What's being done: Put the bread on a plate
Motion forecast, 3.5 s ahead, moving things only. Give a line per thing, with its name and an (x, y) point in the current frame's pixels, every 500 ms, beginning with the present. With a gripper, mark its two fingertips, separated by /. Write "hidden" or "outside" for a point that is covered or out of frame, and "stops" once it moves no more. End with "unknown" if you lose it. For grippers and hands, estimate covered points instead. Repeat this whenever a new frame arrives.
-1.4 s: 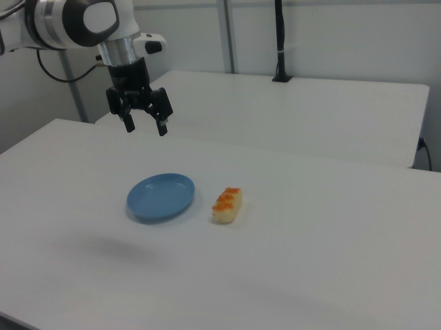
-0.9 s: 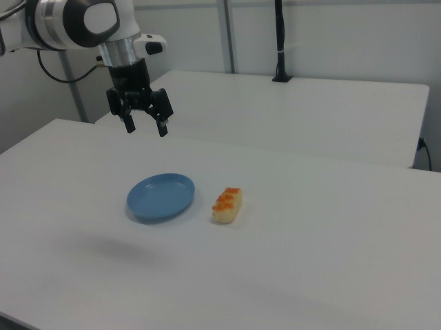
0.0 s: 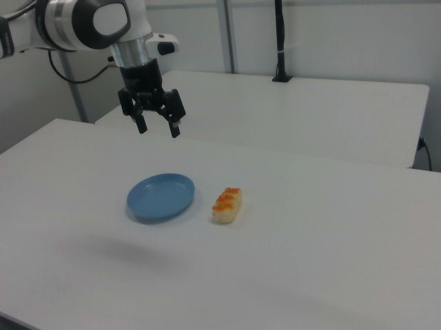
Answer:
toasted bread roll: (227, 205) (227, 205) (227, 205) (227, 204) (225, 201) (191, 188) (174, 189) (163, 195)
gripper: (176, 136)/(146, 133) (209, 150)/(180, 146) (230, 182)/(201, 177) (242, 205)/(215, 199) (237, 204)/(224, 202) (206, 188)/(196, 186) (169, 193)/(160, 191) (172, 198)/(159, 194)

